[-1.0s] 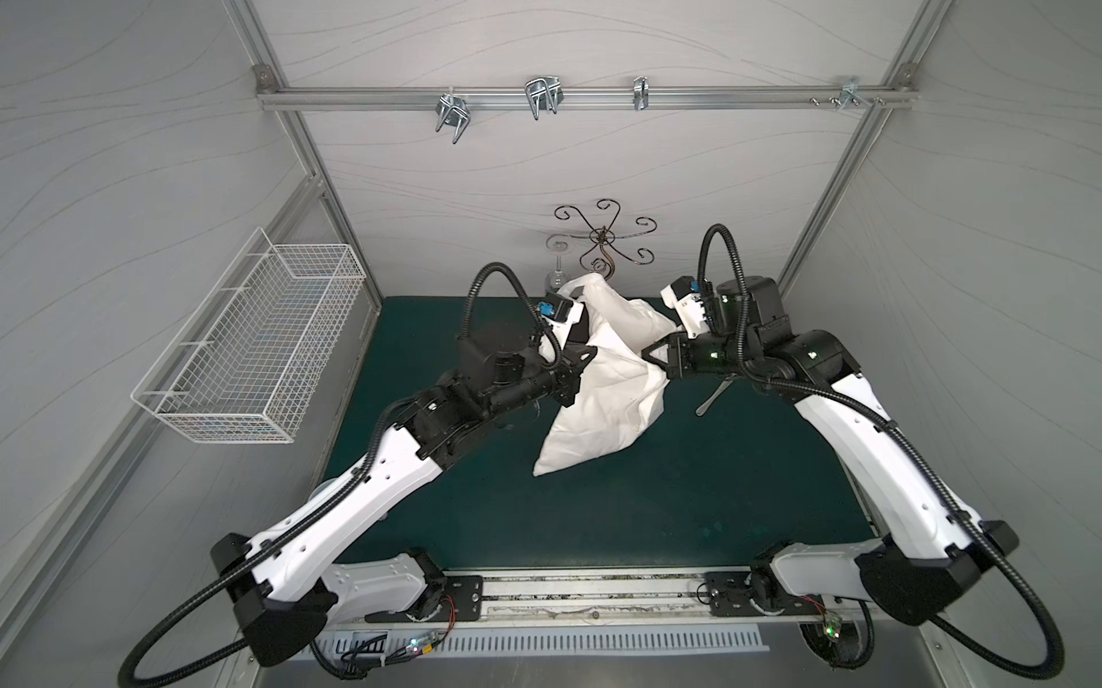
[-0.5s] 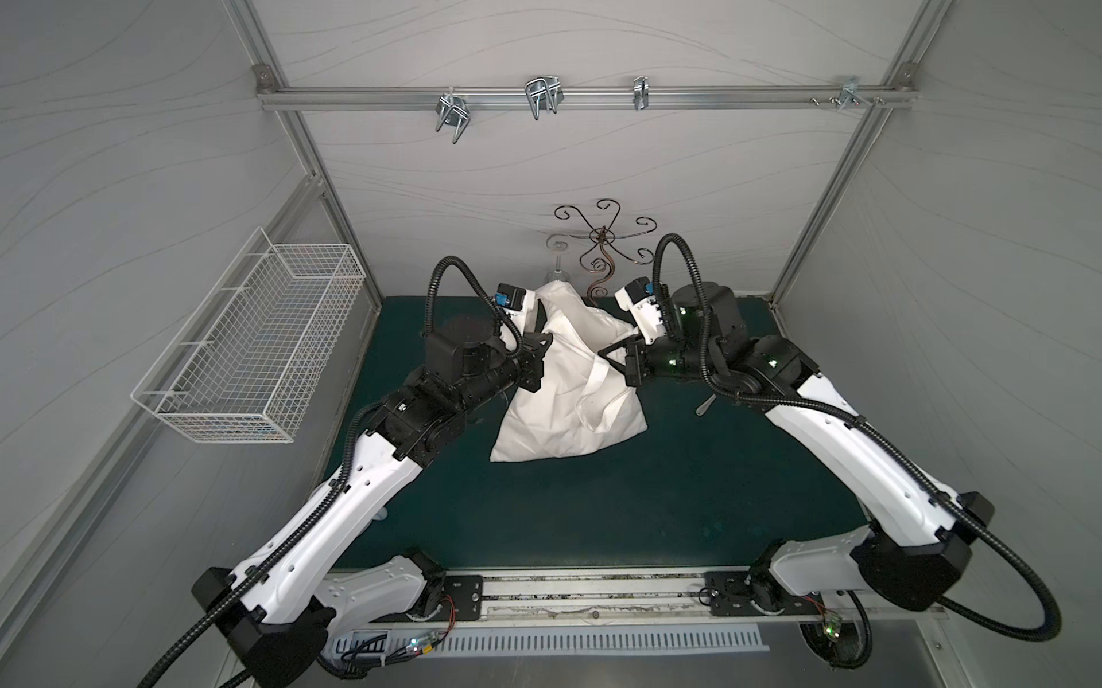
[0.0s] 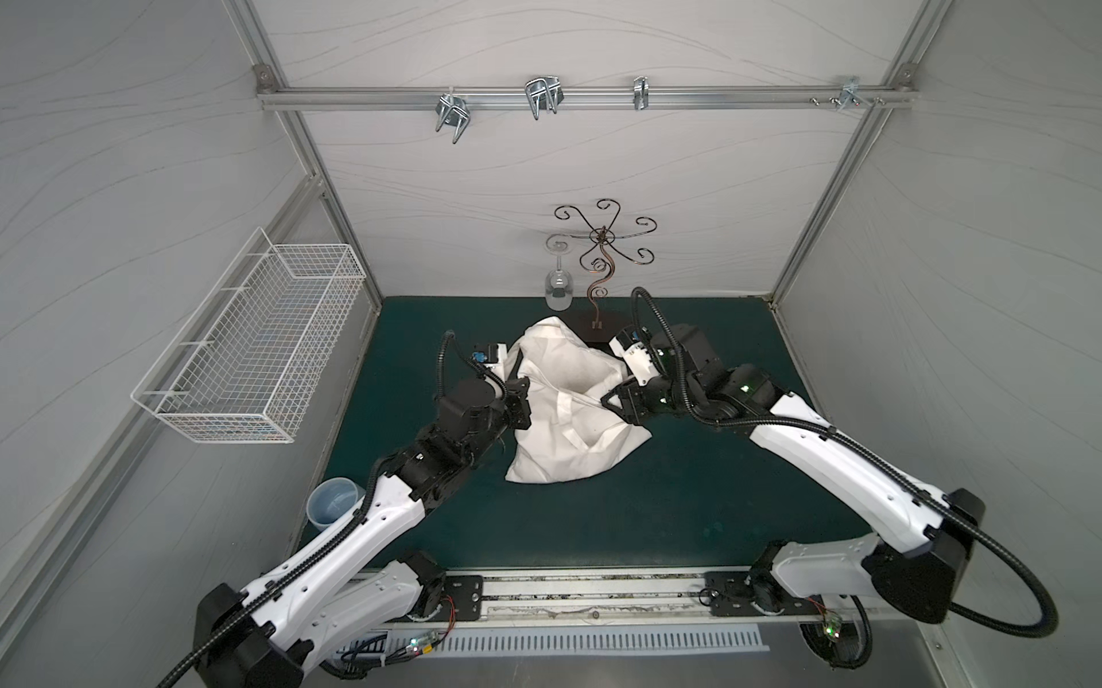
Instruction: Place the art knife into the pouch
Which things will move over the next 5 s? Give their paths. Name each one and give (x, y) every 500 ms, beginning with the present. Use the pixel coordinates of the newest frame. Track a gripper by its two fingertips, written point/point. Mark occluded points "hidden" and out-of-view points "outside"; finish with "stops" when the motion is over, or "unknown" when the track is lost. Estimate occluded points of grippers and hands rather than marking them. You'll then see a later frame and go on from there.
robot's left gripper: (527, 381)/(528, 381) (520, 399)/(520, 399) (532, 411)/(533, 411) (520, 395)/(521, 395) (528, 355)/(528, 355) (522, 377)/(522, 377) (523, 387)/(524, 387) stops
robot's right gripper: (603, 401)/(618, 393) (609, 370)/(636, 357) (588, 366)/(611, 355) (616, 344)/(617, 343) (641, 386)/(642, 385) (639, 388)/(671, 369) (682, 361)/(712, 358) (632, 389)/(647, 370) (597, 416)/(606, 385) (570, 436)/(580, 402) (601, 405)/(615, 369)

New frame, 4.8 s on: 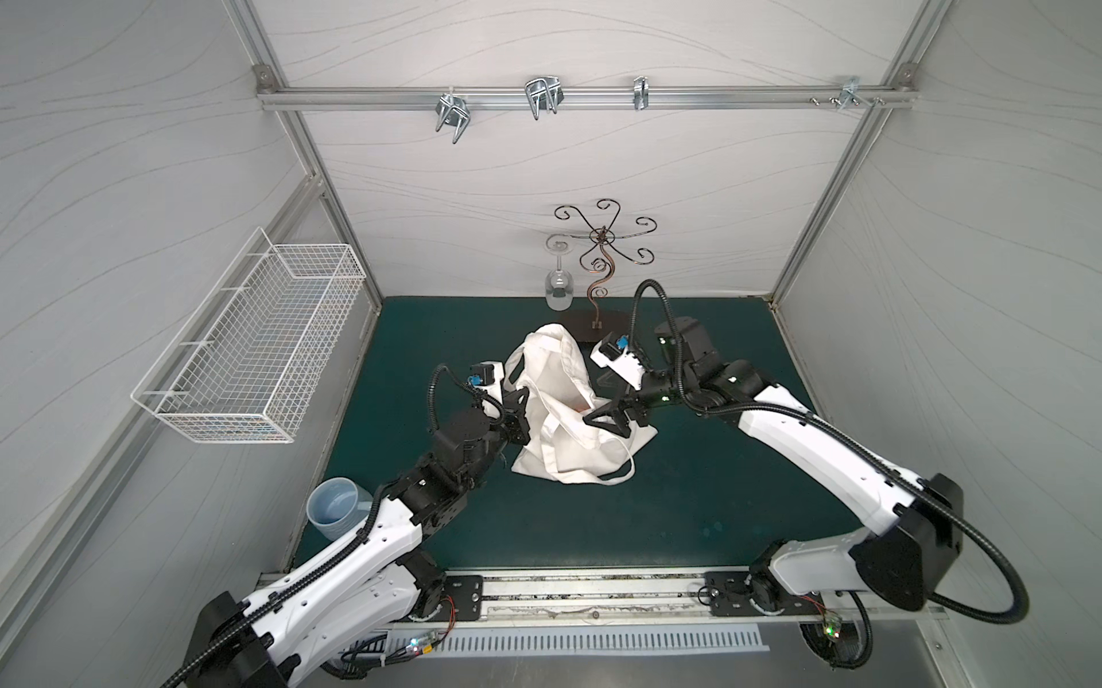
white canvas tote bag: (573, 411) (573, 411) (572, 413) (572, 404) (586, 398) (599, 396) (601, 406) stops
robot's left gripper: (527, 390)/(528, 390) (530, 391)/(530, 391) (531, 392)/(531, 392) (525, 386)/(525, 386) (507, 348)/(508, 348) (528, 361)/(529, 361) (521, 357)/(532, 355) (461, 332)/(505, 321) (417, 404)/(457, 392) stops
robot's right gripper: (585, 419)/(598, 383) (611, 395)/(625, 365) (574, 417)/(582, 397) (586, 384)/(586, 383) (653, 340)/(653, 340) (670, 373)/(671, 372) (663, 360)/(665, 360) (696, 320)/(743, 320) (709, 373)/(752, 378) (707, 396)/(748, 401) (688, 389)/(727, 385)

